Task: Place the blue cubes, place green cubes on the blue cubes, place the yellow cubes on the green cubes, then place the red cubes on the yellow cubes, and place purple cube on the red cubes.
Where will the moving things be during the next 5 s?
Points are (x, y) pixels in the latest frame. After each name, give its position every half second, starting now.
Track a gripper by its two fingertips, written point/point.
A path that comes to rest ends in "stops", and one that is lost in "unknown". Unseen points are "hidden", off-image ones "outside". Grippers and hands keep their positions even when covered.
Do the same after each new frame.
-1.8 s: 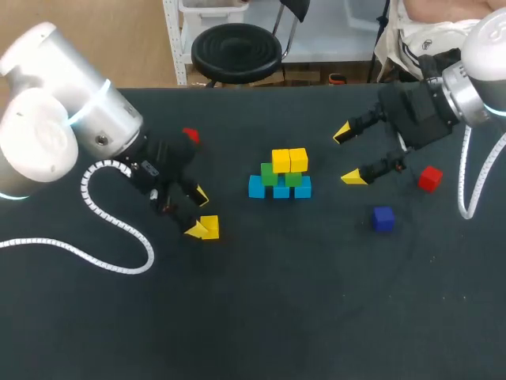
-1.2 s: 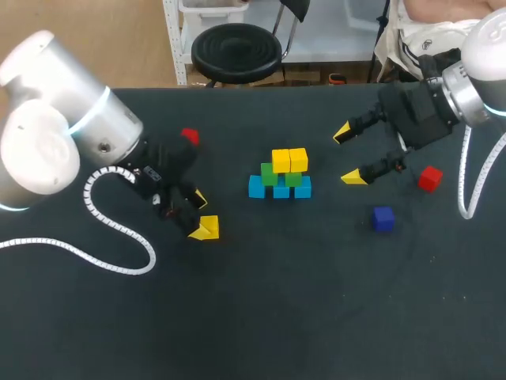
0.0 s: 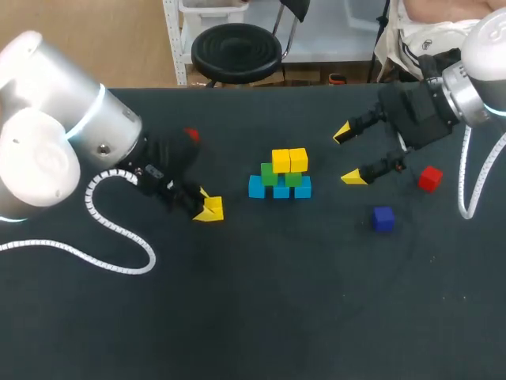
yellow cube: (213, 209) (225, 178) (235, 161) (237, 161) (246, 162) (255, 162) (262, 163) stops
robot's left gripper: (207, 206)/(209, 217) (219, 173)/(222, 184) (229, 157)/(231, 169) (230, 156)/(232, 168) (240, 154)/(241, 166) (252, 157)/(253, 169) (255, 159)/(257, 170) stops

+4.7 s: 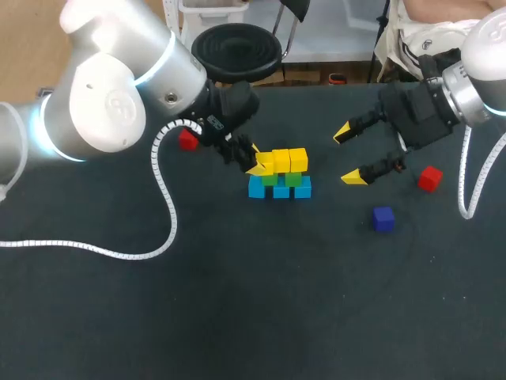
robot's left gripper: (257, 160)/(259, 171) (258, 160)/(260, 170) (259, 160)/(261, 171) (258, 161)/(260, 172) (257, 160)/(260, 170) (258, 160)/(260, 170) (258, 160)/(260, 170) (257, 157)/(261, 173) (253, 146)/(262, 175) (234, 141)/(243, 166) (242, 161)/(243, 164)

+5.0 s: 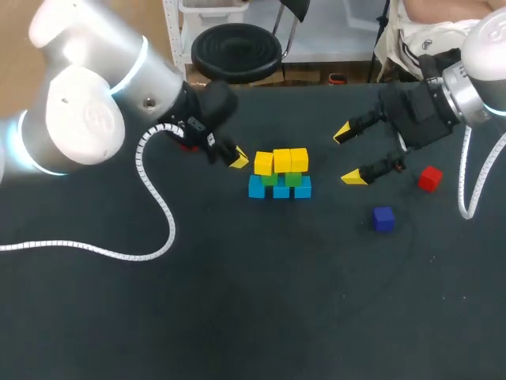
robot's left gripper: (242, 161)/(243, 164) (241, 171)/(241, 171) (246, 179)/(246, 179) (250, 177)/(250, 177) (256, 178)/(256, 178) (253, 181)/(253, 181) (258, 185)/(258, 185) (260, 187)/(260, 187) (256, 184)/(256, 184) (263, 188)/(263, 188) (245, 174)/(245, 174)

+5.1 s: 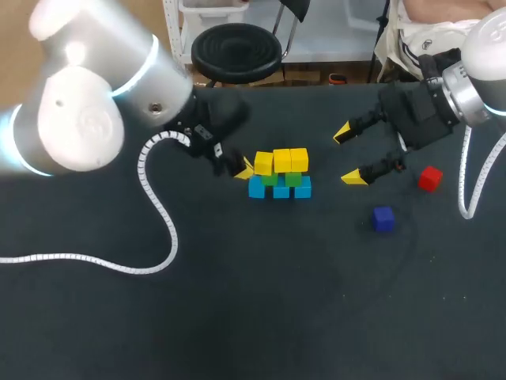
yellow cube: (299, 160) (299, 160) (299, 160) (299, 160) (316, 165) (333, 170) (357, 161) stops
robot's left gripper: (249, 174)/(249, 174) (256, 175)/(256, 175) (251, 176)/(251, 176) (253, 170)/(253, 170) (246, 171)/(246, 171) (252, 168)/(252, 168) (234, 165)/(234, 165) (221, 142)/(227, 161) (222, 129)/(227, 153) (216, 116)/(220, 143) (214, 118)/(218, 146)

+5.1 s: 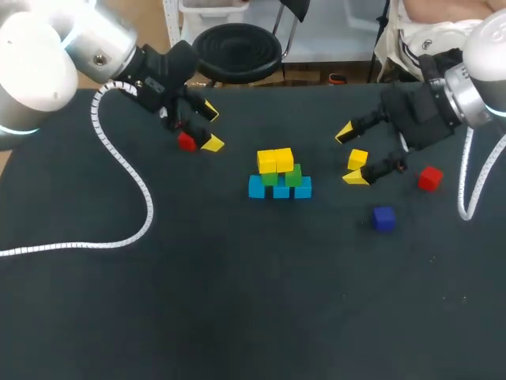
yellow cube: (357, 161) (357, 161) (357, 161) (357, 161) (357, 161) (357, 161) (357, 161) (357, 161) (357, 161) (357, 158) (351, 140)
robot's right gripper: (347, 179)/(340, 141) (386, 177)/(383, 142) (378, 167)/(371, 135) (379, 163)/(371, 135) (374, 168)/(370, 139) (367, 164)/(364, 138) (357, 171)/(358, 144) (361, 173)/(361, 146) (358, 173)/(357, 146) (359, 164)/(358, 154) (355, 146)/(351, 136)

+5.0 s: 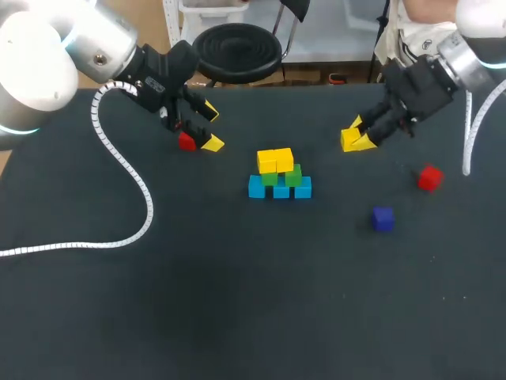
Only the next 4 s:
yellow cube: (351, 140) (343, 145) (338, 149) (330, 154) (317, 162) (310, 166) (310, 166) (322, 159) (315, 159)
robot's right gripper: (355, 146)/(351, 136) (343, 153)/(340, 141) (343, 155)/(340, 143) (335, 161)/(332, 149) (320, 172)/(317, 160) (309, 174)/(306, 162) (316, 172)/(313, 160) (325, 166)/(323, 155) (317, 163)/(314, 153)

